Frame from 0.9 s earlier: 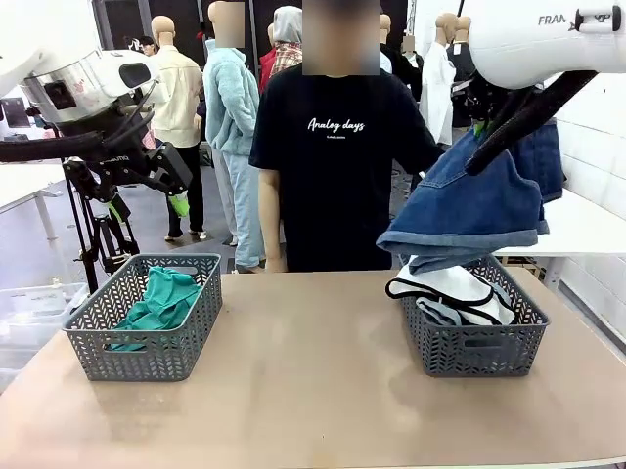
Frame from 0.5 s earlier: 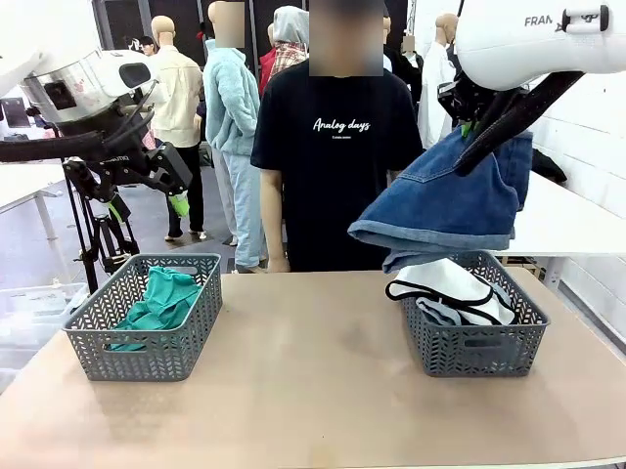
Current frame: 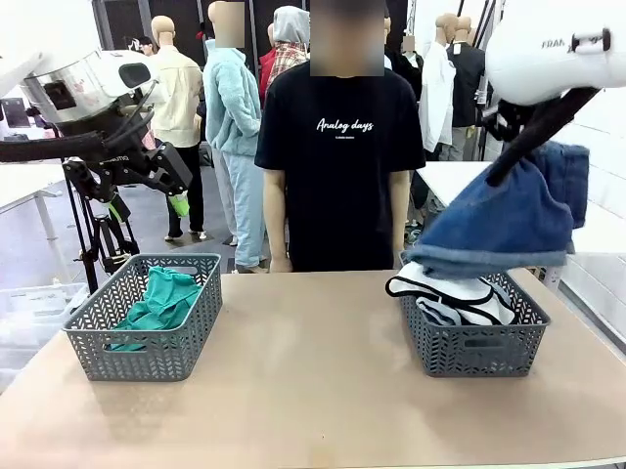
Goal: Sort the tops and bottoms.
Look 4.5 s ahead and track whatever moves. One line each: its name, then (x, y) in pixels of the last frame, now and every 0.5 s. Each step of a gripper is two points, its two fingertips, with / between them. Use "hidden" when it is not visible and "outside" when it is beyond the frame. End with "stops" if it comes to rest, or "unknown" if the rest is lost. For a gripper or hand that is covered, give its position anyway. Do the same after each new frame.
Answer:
blue denim shorts: (509, 213) (488, 272) (484, 271) (483, 281) (483, 289) stops
robot's right gripper: (517, 154)/(512, 154) (462, 237)/(459, 236) (447, 243)/(444, 243) (451, 255)/(448, 255) (445, 295)/(442, 295) (446, 295)/(441, 295) (466, 269)/(440, 268) (484, 250)/(439, 252) stops

